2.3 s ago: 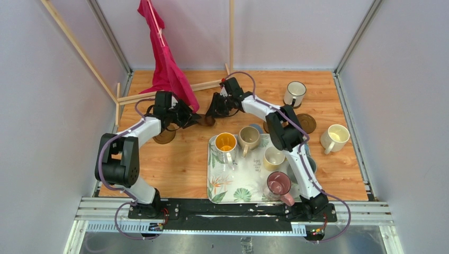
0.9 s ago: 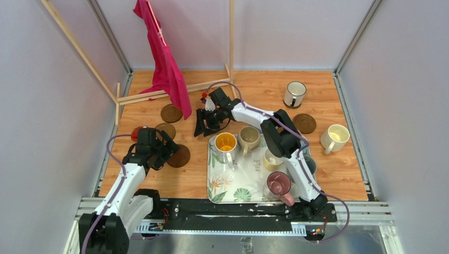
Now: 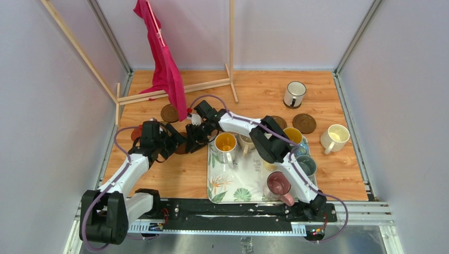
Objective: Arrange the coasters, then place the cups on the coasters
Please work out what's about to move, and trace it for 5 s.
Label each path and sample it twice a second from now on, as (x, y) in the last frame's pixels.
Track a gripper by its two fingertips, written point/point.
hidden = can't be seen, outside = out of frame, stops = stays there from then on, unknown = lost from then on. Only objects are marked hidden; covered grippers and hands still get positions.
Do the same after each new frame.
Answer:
robot's left gripper: (176, 150)/(187, 139) (167, 149)/(180, 136) (173, 147)/(184, 137) (165, 147)/(177, 136) (170, 140)/(179, 132) (172, 140)/(178, 134) (171, 133)/(179, 126) (169, 147)/(176, 140) (167, 143)/(176, 135) (169, 139)/(177, 132) (173, 135)/(180, 129)
robot's right gripper: (186, 153)/(191, 153) (191, 140)/(197, 140) (188, 140)/(192, 140) (187, 135)/(193, 134) stops

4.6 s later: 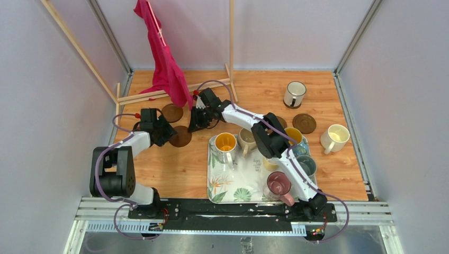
robot's left gripper: (169, 139)/(177, 132) (174, 134)/(181, 128) (168, 146)/(179, 136) (171, 144)/(182, 133) (172, 140)/(183, 130) (178, 134)/(187, 123) (165, 128)/(176, 116) (167, 127)/(178, 116) (173, 127)/(183, 117) (167, 136)/(180, 126) (168, 146)/(181, 135)

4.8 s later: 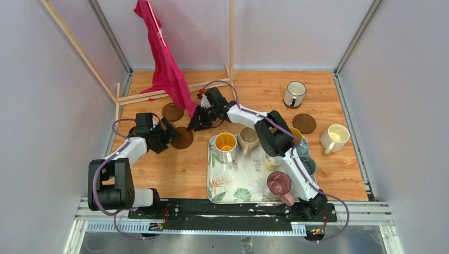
brown wooden coaster: (182, 138) (182, 137) (184, 136) (184, 133) (185, 130) (189, 130) (193, 134) (196, 137) (193, 139) (191, 141) (190, 142)
robot's left gripper: (168, 147)/(181, 135) (169, 144)/(181, 133) (177, 142)/(184, 136) (180, 131)/(185, 126) (185, 122)/(188, 119) (191, 123)/(196, 121) (191, 126)/(192, 126) (190, 123)/(191, 123) (178, 119)/(180, 119) (176, 117)/(196, 116) (186, 121)/(206, 120)
robot's right gripper: (188, 130)/(195, 131) (191, 133)/(196, 133) (188, 130)/(192, 131) (187, 131)/(190, 131) (185, 137)/(189, 137) (194, 133)/(197, 134) (211, 125)/(217, 125) (224, 111)/(231, 111) (227, 112)/(234, 112) (232, 110)/(242, 110) (245, 112)/(262, 113)

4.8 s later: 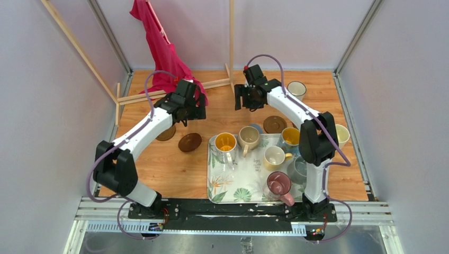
brown wooden coaster: (190, 142) (190, 142) (190, 143) (190, 143) (185, 146) (159, 155) stops
brown wooden coaster: (275, 125) (275, 125) (267, 124) (241, 121) (224, 120) (217, 120) (217, 120) (217, 120) (208, 121) stops
small blue coaster: (255, 131) (255, 131) (247, 132) (224, 133) (210, 134) (206, 136) (206, 136) (206, 136) (203, 140) stops
robot's left gripper: (182, 116)/(202, 115) (191, 131)/(210, 130) (191, 135)/(209, 134) (189, 147)/(204, 139) (173, 146)/(185, 132) (155, 157)/(167, 141) (174, 139)/(190, 129) (178, 135)/(195, 127) (176, 136)/(193, 128) (187, 119)/(201, 109) (177, 114)/(190, 102)
robot's right gripper: (236, 109)/(251, 108) (259, 123)/(277, 126) (246, 119)/(262, 122) (217, 116)/(231, 118) (206, 117)/(219, 119) (201, 118)/(214, 120) (214, 114)/(228, 113) (222, 117)/(231, 118) (203, 110)/(209, 111) (204, 112)/(217, 113) (211, 116)/(220, 116)

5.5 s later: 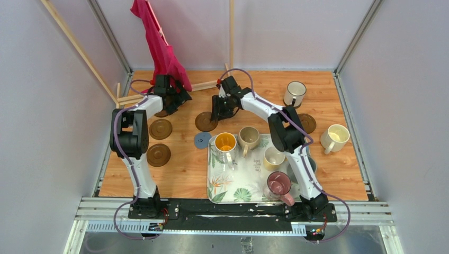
brown wooden coaster: (206, 121) (199, 123) (197, 120) (189, 110) (187, 107) stops
brown wooden coaster: (304, 123) (304, 123) (304, 123) (304, 123) (304, 123) (304, 123) (301, 122) (272, 115) (227, 117) (194, 124) (187, 128)
robot's left gripper: (178, 110)/(191, 99) (190, 123)/(205, 114) (197, 119)/(211, 109) (188, 107)/(201, 96) (188, 104)/(201, 94) (192, 108)/(206, 98) (193, 113)/(207, 104) (192, 114)/(206, 105) (180, 128)/(195, 118) (158, 137)/(174, 125) (158, 142)/(175, 130)
robot's right gripper: (211, 120)/(218, 120) (199, 113)/(204, 114) (215, 118)/(221, 118) (222, 118)/(230, 117) (249, 118)/(264, 119) (278, 116)/(297, 122) (286, 113)/(302, 122) (257, 108)/(273, 113) (211, 113)/(226, 114) (175, 124)/(189, 124) (173, 127)/(187, 127)

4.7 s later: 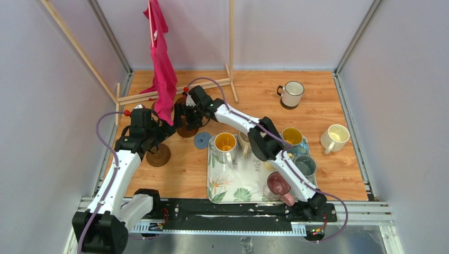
white mug with black rim: (291, 93) (291, 93) (291, 93) (291, 93) (291, 93) (291, 93) (291, 93) (291, 92) (290, 91) (287, 87) (285, 84)
robot's left gripper: (157, 141)/(174, 129) (160, 143)/(176, 131) (167, 147)/(183, 136) (177, 148)/(194, 140) (181, 158)/(199, 152) stops
robot's right gripper: (172, 129)/(186, 129) (180, 120)/(195, 119) (204, 133)/(220, 131) (244, 116)/(262, 118) (266, 112)/(285, 117) (276, 94)/(295, 100) (284, 92)/(303, 95) (284, 93)/(302, 95) (283, 87)/(301, 89) (281, 85)/(298, 86) (277, 84)/(294, 85)

